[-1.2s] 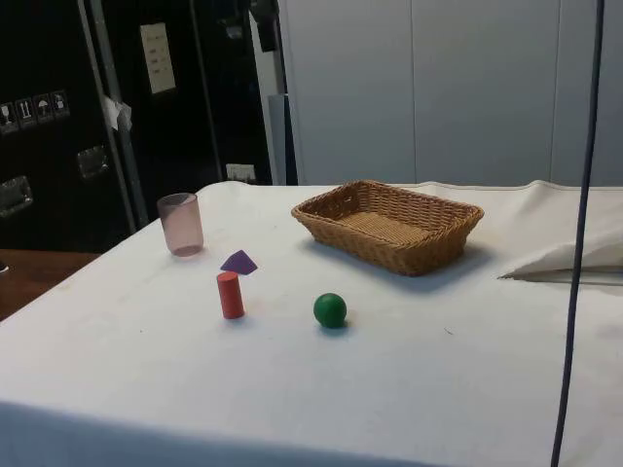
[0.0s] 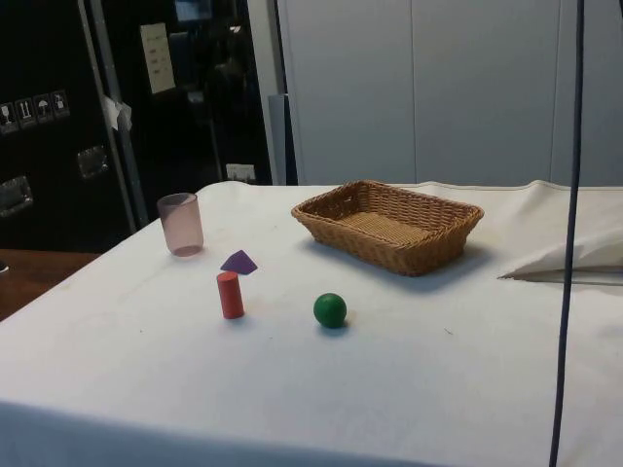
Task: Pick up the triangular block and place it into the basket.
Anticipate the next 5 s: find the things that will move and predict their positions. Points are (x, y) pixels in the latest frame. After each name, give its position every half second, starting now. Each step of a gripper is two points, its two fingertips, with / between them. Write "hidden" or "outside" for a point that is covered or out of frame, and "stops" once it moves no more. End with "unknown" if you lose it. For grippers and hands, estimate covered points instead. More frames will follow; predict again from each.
purple triangular block: (239, 263) (239, 263) (239, 263) (239, 263) (239, 263) (239, 263) (239, 263) (239, 263) (239, 242) (258, 222) (276, 203)
black robot gripper: (196, 117)/(232, 97) (197, 146)/(232, 125) (202, 173)/(237, 153) (212, 204)/(246, 181) (218, 229)/(251, 205) (218, 251)/(252, 226) (223, 262)/(248, 242) (231, 268)/(242, 257) (232, 245)/(243, 236) (250, 225)/(262, 217) (268, 206)/(280, 197)

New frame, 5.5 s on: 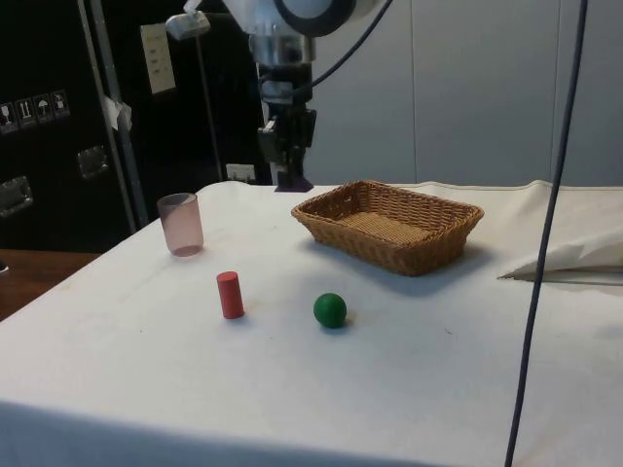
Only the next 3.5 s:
purple triangular block: (294, 183) (321, 176) (348, 178) (369, 190) (383, 207) (387, 229) stops
black robot gripper: (286, 186)/(298, 178) (313, 179)/(324, 172) (341, 181)/(351, 175) (364, 193)/(373, 186) (375, 204)/(385, 194) (368, 202)/(387, 184) (351, 196)/(373, 177) (323, 190)/(348, 171)

